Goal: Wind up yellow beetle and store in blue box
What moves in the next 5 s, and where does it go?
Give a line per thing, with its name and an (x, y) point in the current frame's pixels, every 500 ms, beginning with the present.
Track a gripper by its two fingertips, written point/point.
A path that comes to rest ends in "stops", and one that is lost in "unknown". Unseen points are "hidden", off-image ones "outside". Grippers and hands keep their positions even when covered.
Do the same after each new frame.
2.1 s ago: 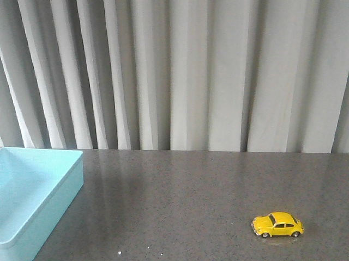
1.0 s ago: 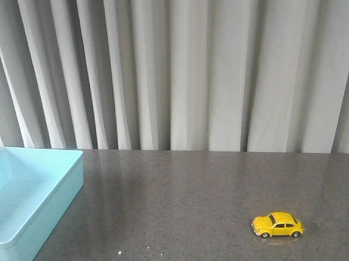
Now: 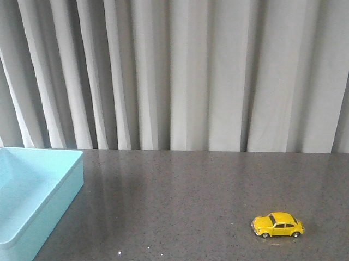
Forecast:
yellow toy beetle car: (278, 225) (278, 225) (278, 225) (278, 225) (278, 225) (278, 225) (277, 225) (271, 226) (272, 226) (293, 225) (319, 225)
robot's right gripper: outside outside outside outside (326, 224)/outside (287, 209)/(315, 213) (271, 211)/(296, 214) (267, 218)/(292, 221) (266, 220)/(291, 224) (290, 219)/(314, 223) (329, 220)/outside

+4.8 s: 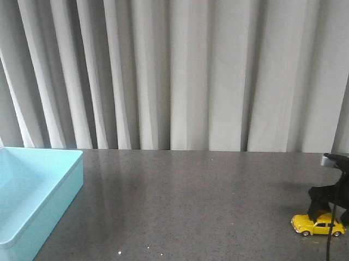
yellow toy beetle car: (318, 225) (319, 226) (277, 228) (159, 232) (90, 234) (90, 234) (90, 234) (89, 234) (85, 237) (73, 217) (49, 168)
robot's left gripper: outside outside outside outside outside (22, 226)/(40, 249) (75, 221)/(84, 245) (89, 222)/(93, 242) (89, 230)/(91, 247) (95, 227)/(98, 241) (54, 159)/(65, 170)
robot's right gripper: (316, 219)/(342, 225) (336, 220)/outside (335, 171)/outside (322, 223)/outside outside outside stops

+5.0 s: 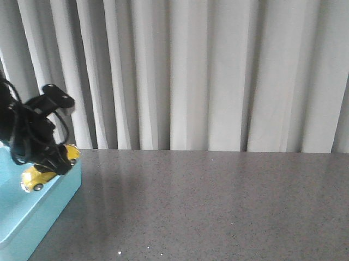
yellow toy beetle car: (50, 167) (14, 190) (4, 207) (9, 214) stops
robot's left gripper: (56, 160)/(68, 171) outside/(6, 178) (1, 205)/(17, 207) outside/(20, 207) outside/(19, 181) outside outside outside outside outside outside

